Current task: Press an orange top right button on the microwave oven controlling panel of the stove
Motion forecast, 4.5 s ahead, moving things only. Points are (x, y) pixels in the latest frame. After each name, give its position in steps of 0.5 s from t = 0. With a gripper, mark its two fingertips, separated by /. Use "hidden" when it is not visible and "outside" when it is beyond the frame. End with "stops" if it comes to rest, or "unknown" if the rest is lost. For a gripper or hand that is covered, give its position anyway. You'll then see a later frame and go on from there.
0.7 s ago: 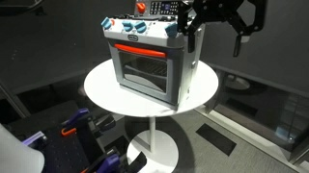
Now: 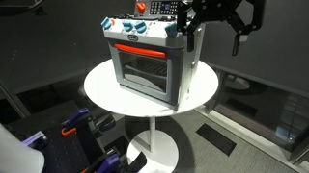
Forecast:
black robot gripper: (190, 51)/(234, 55) (189, 30)/(228, 29) (187, 15)/(220, 10) (184, 10)/(212, 3) (183, 8)/(208, 1) (184, 8)/(209, 1) (185, 8)/(210, 1) (190, 6)/(216, 0) (203, 4)/(232, 0) outside

